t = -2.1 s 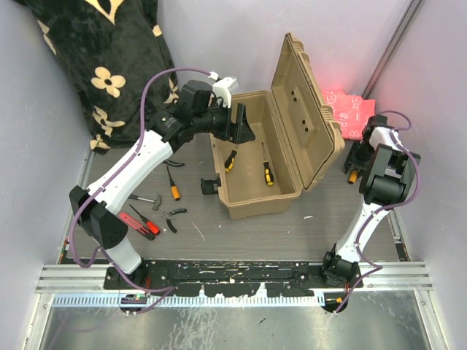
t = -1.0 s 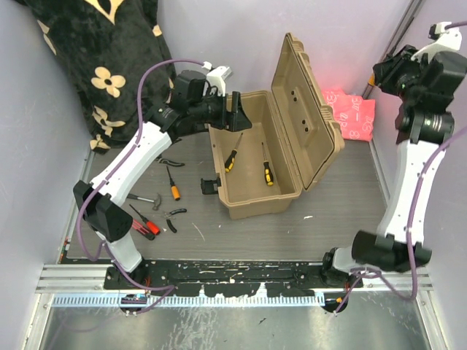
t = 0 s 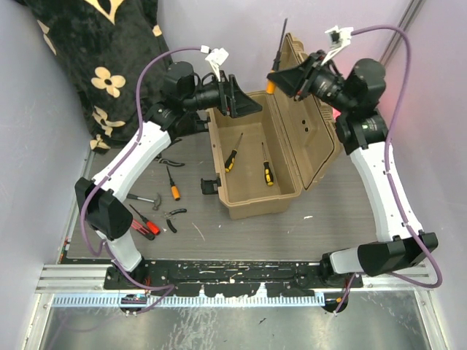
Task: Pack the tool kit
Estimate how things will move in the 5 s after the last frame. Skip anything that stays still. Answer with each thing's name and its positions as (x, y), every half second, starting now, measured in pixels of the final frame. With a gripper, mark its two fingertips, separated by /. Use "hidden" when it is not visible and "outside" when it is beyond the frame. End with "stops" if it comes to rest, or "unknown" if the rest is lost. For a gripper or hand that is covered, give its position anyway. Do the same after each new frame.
orange-handled screwdriver: (277, 57) (264, 66) (261, 70) (260, 73) (257, 76) (259, 75) (251, 70) (239, 65) (248, 105) (260, 128) hidden
robot's left gripper: (253, 101)/(261, 106) (253, 97)/(258, 102) (256, 97)/(259, 103) (263, 102)/(266, 107) (267, 107)/(271, 113) (265, 103)/(269, 106) (268, 103)/(269, 103) (251, 92)/(252, 92) (255, 129)/(257, 128) (261, 152)/(264, 151) (257, 167)/(260, 166)
robot's right gripper: (269, 73)/(273, 72) (256, 82)/(260, 81) (254, 86)/(258, 85) (258, 89)/(262, 87) (255, 91)/(259, 90) (255, 92)/(259, 90) (256, 91)/(260, 89) (272, 84)/(292, 77) (284, 70)/(308, 64) (295, 67)/(323, 61) (306, 67)/(336, 61)

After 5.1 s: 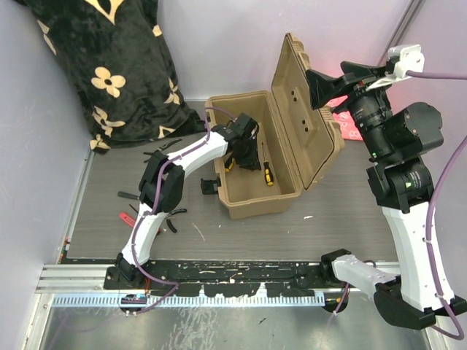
robot's left gripper: (256, 169)/(259, 169) (255, 171)/(263, 170) (245, 124)/(259, 125) (129, 128)/(154, 119) (135, 166)/(153, 180) (138, 182)/(143, 203) (146, 188)/(143, 210) (150, 190)/(146, 205) (152, 195)/(148, 205) (152, 198)/(150, 204) (150, 203)/(150, 203)
robot's right gripper: (309, 68)/(341, 61) (316, 72)/(351, 65) (313, 72)/(348, 65) (297, 72)/(330, 65) (290, 72)/(321, 65) (291, 73)/(322, 65) (289, 75)/(320, 67) (287, 79)/(317, 71) stops

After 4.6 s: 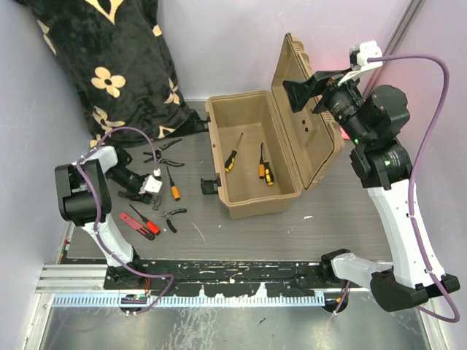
small claw hammer: (141, 199) (139, 189) (163, 145) (220, 96) (243, 107) (255, 135) (253, 157) (246, 168) stops
robot's left gripper: (152, 200)/(150, 204) (150, 195)/(150, 195) (165, 148)/(165, 148) (229, 78)/(229, 78) (277, 105)/(277, 105) (259, 131)/(259, 131) (252, 150)/(252, 150) (244, 157)/(246, 156) (245, 143)/(252, 143) (136, 58)/(157, 44) (144, 150)/(155, 134)
robot's right gripper: (285, 80)/(315, 72) (285, 79)/(315, 71) (285, 78)/(314, 71) (287, 76)/(317, 68) (299, 81)/(331, 74) (303, 86)/(336, 79) (303, 85)/(337, 78) (312, 88)/(346, 81) (315, 89)/(350, 82) (307, 86)/(341, 79) (290, 83)/(322, 77)

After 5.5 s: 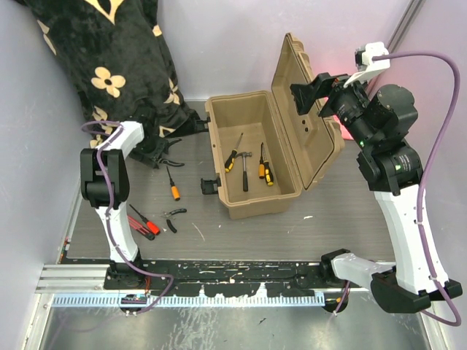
large black and grey pliers: (163, 153) (165, 152) (167, 151) (173, 136) (205, 110) (246, 119) (254, 149) (251, 164) (250, 168) stops
robot's left gripper: (157, 167)/(165, 154) (162, 164)/(166, 156) (166, 161)/(166, 161) (157, 138)/(157, 138) (196, 103)/(197, 103) (239, 130)/(240, 129) (246, 155)/(247, 155) (238, 164)/(245, 164) (242, 141)/(252, 140) (163, 109)/(174, 104) (157, 173)/(168, 168)
robot's right gripper: (293, 83)/(324, 78) (291, 81)/(322, 76) (290, 82)/(322, 77) (293, 81)/(325, 77) (290, 77)/(321, 72) (308, 81)/(342, 77) (314, 82)/(349, 78) (316, 83)/(352, 79) (301, 75)/(335, 72) (243, 107)/(268, 102) (224, 123)/(249, 114)

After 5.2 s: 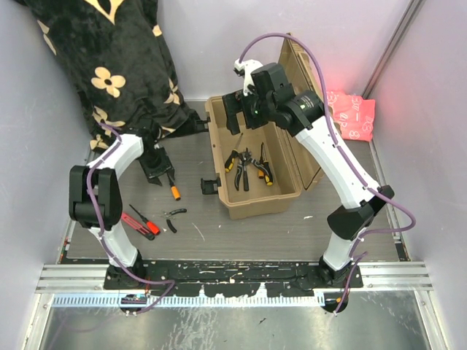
orange-handled screwdriver: (173, 184) (173, 182) (176, 162) (208, 94) (250, 143) (251, 162) (252, 180) stops
red-handled screwdriver: (146, 221) (146, 221) (146, 221) (146, 221) (146, 221) (146, 221) (146, 221) (146, 221) (146, 221) (146, 221) (144, 190)
robot's left gripper: (163, 184)/(173, 179) (170, 193)/(179, 189) (177, 171)/(178, 171) (221, 97)/(222, 96) (251, 161)/(252, 160) (249, 176)/(257, 174) (220, 122)/(234, 116) (135, 172)/(146, 160) (147, 225)/(157, 213) (147, 227)/(155, 219) (151, 225)/(152, 224)
robot's right gripper: (227, 126)/(253, 116) (236, 127)/(264, 117) (238, 128)/(266, 117) (245, 120)/(275, 111) (276, 105)/(311, 102) (278, 109)/(313, 105) (277, 109)/(311, 105) (257, 109)/(289, 104) (253, 107)/(284, 101) stops

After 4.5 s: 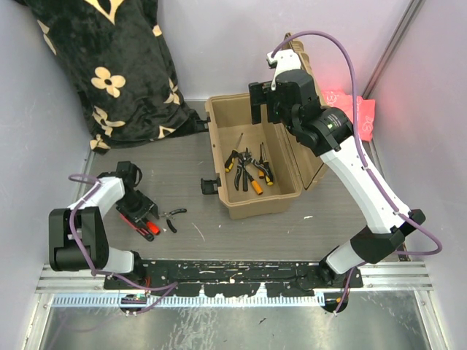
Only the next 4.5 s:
red-handled screwdriver: (146, 221) (144, 190) (180, 138) (241, 136) (250, 164) (254, 178) stops
robot's left gripper: (147, 227)/(155, 219) (151, 225)/(152, 224) (177, 108)/(178, 107) (254, 153)/(256, 152) (251, 165)/(257, 162) (225, 120)/(234, 115) (156, 186)/(164, 176) (164, 214)/(171, 205) (176, 213)/(182, 204) (176, 217)/(180, 210)
robot's right gripper: (254, 107)/(286, 101) (256, 105)/(288, 99) (256, 103)/(288, 98) (267, 100)/(301, 96) (278, 98)/(313, 96) (279, 98)/(314, 95) (261, 99)/(293, 95) (258, 98)/(290, 94) (259, 99)/(291, 96) (263, 100)/(296, 97)

